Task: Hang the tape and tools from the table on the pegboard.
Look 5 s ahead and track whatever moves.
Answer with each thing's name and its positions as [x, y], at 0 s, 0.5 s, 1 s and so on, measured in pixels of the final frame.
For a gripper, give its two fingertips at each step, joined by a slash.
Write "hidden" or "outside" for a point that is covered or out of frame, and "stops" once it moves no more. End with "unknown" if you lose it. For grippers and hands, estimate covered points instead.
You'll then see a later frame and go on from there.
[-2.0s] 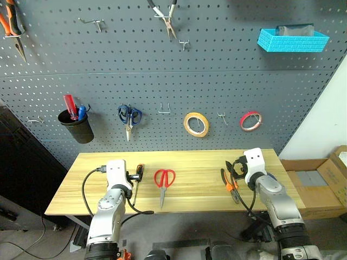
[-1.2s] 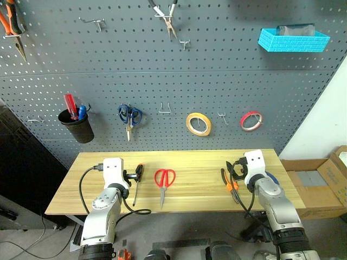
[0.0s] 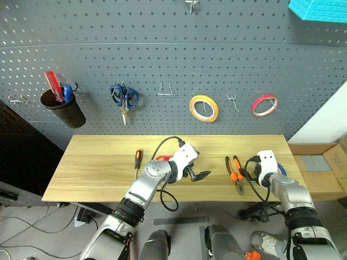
blue tape roll: [271, 173] [269, 165] [268, 165] [270, 162] [256, 143] [239, 133] [232, 126] [224, 119] [221, 116] [223, 113] [224, 112]
orange and black pliers: [236, 175] [238, 168] [237, 167] [238, 167] [235, 170] [232, 173] [232, 174] [232, 176] [232, 175] [235, 173] [235, 172]
red-handled scissors: [164, 172] [161, 168] [160, 168] [161, 168] [161, 174] [161, 178] [162, 179] [162, 181] [161, 178] [162, 175] [162, 174]
black and orange screwdriver: [137, 167] [133, 164] [132, 164] [133, 164] [133, 169] [134, 174] [135, 175] [136, 176] [135, 175] [135, 172] [134, 171]
left gripper: [196, 152]/[211, 172] [208, 149]/[220, 169] [210, 150]/[220, 171] [211, 150]/[221, 171] [195, 145]/[209, 163] [183, 140]/[201, 153] [177, 142]/[196, 154] [171, 144]/[191, 155] [170, 158]/[189, 170] [168, 164]/[187, 177] [167, 161]/[186, 173]
right gripper: [240, 168]/[265, 165] [249, 165]/[273, 163] [248, 169]/[271, 167] [257, 167]/[265, 166] [241, 153]/[246, 150] [228, 151]/[234, 144] [225, 154]/[234, 143] [222, 158]/[234, 143] [228, 162]/[248, 157] [234, 163]/[255, 161] [237, 164]/[253, 162]

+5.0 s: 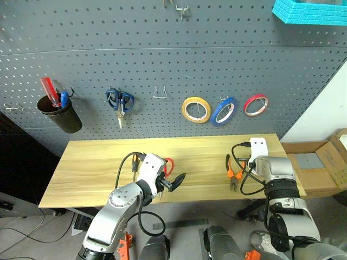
blue tape roll: [224, 112] [227, 108] [225, 108] [225, 107] [226, 105] [227, 104] [229, 102] [233, 101] [237, 100] stops
orange and black pliers: [235, 172] [235, 170] [234, 170] [231, 168] [231, 166] [231, 164] [231, 163] stops
red-handled scissors: [162, 174] [161, 172] [161, 171] [161, 170] [161, 169] [161, 168] [162, 165] stops
black and orange screwdriver: [134, 171] [133, 168] [133, 168] [133, 167] [133, 165] [133, 164] [133, 161] [134, 160] stops
left gripper: [167, 161]/[186, 173] [182, 161]/[199, 177] [182, 163]/[199, 178] [182, 164]/[199, 179] [182, 164]/[199, 179] [182, 164]/[198, 179] [180, 165]/[198, 180] [179, 165]/[196, 180] [178, 163]/[196, 178] [177, 164]/[194, 179] [176, 166]/[193, 180]
right gripper: [237, 164]/[253, 162] [241, 165]/[253, 164] [234, 163]/[247, 161] [225, 160]/[240, 157] [219, 158]/[235, 153] [213, 157]/[230, 149] [212, 155]/[223, 147] [215, 152]/[228, 146] [216, 151]/[232, 145] stops

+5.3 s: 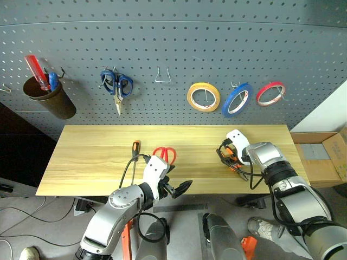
blue tape roll: [237, 100] [233, 104] [230, 108] [229, 112] [230, 109] [232, 105] stops
orange and black pliers: [233, 164] [213, 129] [188, 86] [166, 50] [167, 49] [167, 48] [164, 48] [164, 42] [162, 58] [169, 57] [175, 56]
red-handled scissors: [163, 163] [164, 166] [164, 169] [164, 172] [164, 169] [163, 166] [163, 165] stops
black and orange screwdriver: [135, 159] [136, 162] [137, 165] [138, 168] [137, 165] [136, 163] [135, 161] stops
left gripper: [175, 166]/[192, 180] [164, 154]/[183, 166] [149, 140]/[171, 148] [137, 121]/[161, 127] [133, 121]/[157, 127] [130, 121]/[153, 127] [129, 120]/[152, 126] [133, 117]/[156, 125] [125, 100]/[148, 105] [123, 95]/[148, 100] [122, 90]/[146, 96]
right gripper: [218, 150]/[230, 145] [199, 117]/[214, 112] [175, 76]/[193, 72] [154, 40]/[175, 37] [155, 40]/[175, 38] [155, 40]/[176, 38] [153, 40]/[173, 38] [151, 33]/[173, 31] [151, 51]/[173, 48] [158, 48]/[179, 47] [164, 46]/[185, 46]

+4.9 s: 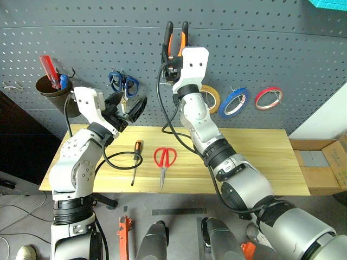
blue tape roll: [234, 103] [236, 103] [239, 103] [238, 103] [238, 103] [239, 104] [234, 104] [229, 104] [229, 105] [229, 108] [227, 114]
orange and black pliers: [174, 56] [177, 53] [181, 49] [178, 55] [171, 66] [169, 72] [165, 74] [162, 76] [164, 77] [165, 82] [167, 89]
red-handled scissors: [164, 164] [165, 163] [166, 163] [166, 163] [165, 163] [165, 163] [163, 165] [162, 165] [162, 165] [157, 166] [151, 169]
black and orange screwdriver: [137, 159] [137, 159] [138, 158] [138, 158] [138, 158] [138, 158] [136, 160] [134, 161] [135, 162] [135, 164] [135, 168]
left gripper: [123, 91]/[147, 96] [117, 86]/[142, 93] [110, 81]/[136, 88] [106, 80]/[133, 87] [105, 80]/[131, 87] [111, 90]/[137, 95] [130, 140]/[154, 141] [139, 168]/[164, 170] [145, 177]/[162, 179] [147, 176]/[154, 177] [142, 173]/[146, 173]
right gripper: [163, 47]/[185, 47] [166, 43]/[188, 44] [170, 39]/[190, 41] [167, 45]/[188, 46] [160, 58]/[181, 57] [162, 89]/[184, 82] [174, 152]/[188, 126] [171, 177]/[176, 148] [167, 175]/[171, 147] stops

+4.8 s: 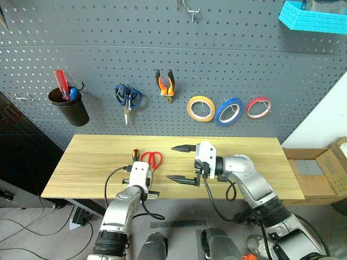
blue tape roll: [229, 112] [227, 115] [228, 113] [230, 110] [230, 109] [231, 110] [233, 112] [235, 115] [236, 116] stops
orange and black pliers: [166, 86] [167, 90] [167, 88] [167, 85] [166, 83] [167, 83] [170, 84] [175, 87] [175, 88] stops
red-handled scissors: [150, 167] [152, 169] [152, 168] [152, 166] [152, 165] [151, 162] [136, 145] [120, 121] [127, 115] [133, 114] [133, 110]
black and orange screwdriver: [134, 166] [136, 169] [136, 167] [135, 165] [135, 165] [135, 165] [138, 165] [142, 165] stops
left gripper: [145, 174]/[149, 175] [137, 171]/[149, 172] [135, 170]/[157, 172] [143, 170]/[158, 172] [148, 170]/[154, 171] [147, 168]/[150, 168] [132, 153]/[136, 153] [116, 131]/[120, 132] [123, 124]/[127, 125] [130, 123]/[134, 124] [121, 125]/[141, 127]
right gripper: [166, 176]/[171, 148] [167, 175]/[172, 149] [170, 174]/[175, 150] [171, 175]/[176, 151] [170, 175]/[175, 151] [170, 169]/[176, 145] [167, 154]/[176, 130] [161, 144]/[174, 120] [162, 141]/[175, 118] stops

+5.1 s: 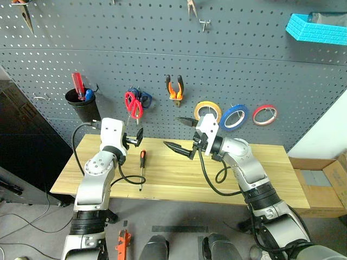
blue tape roll: [234, 118] [233, 108] [234, 99] [232, 97] [236, 99] [241, 104] [235, 101] [231, 97] [230, 98] [229, 105] [228, 112]
orange and black pliers: [175, 90] [168, 80] [161, 69] [159, 66] [165, 67] [173, 71] [164, 70] [157, 66] [158, 68] [163, 77] [168, 86]
red-handled scissors: [133, 109] [126, 101] [118, 92] [114, 90] [118, 90] [126, 90] [118, 91] [112, 91] [112, 92] [120, 98] [128, 105]
black and orange screwdriver: [143, 167] [137, 163] [133, 158] [128, 158] [97, 147] [44, 77] [37, 28] [38, 65] [22, 77] [40, 85] [57, 92]
left gripper: [119, 126]/[143, 128] [119, 141]/[140, 142] [123, 145]/[139, 146] [127, 148]/[132, 148] [97, 137]/[102, 138] [39, 66]/[47, 67] [33, 17]/[41, 18] [34, 56]/[41, 57] [21, 77]/[30, 78] [66, 112]/[83, 113] [110, 146]/[135, 148]
right gripper: [163, 141]/[177, 118] [160, 152]/[172, 129] [158, 161]/[167, 137] [158, 161]/[167, 138] [149, 152]/[160, 128] [125, 118]/[146, 92] [116, 88]/[139, 65] [127, 99]/[147, 77] [133, 107]/[153, 85] [162, 129]/[181, 112] [190, 151]/[208, 140]

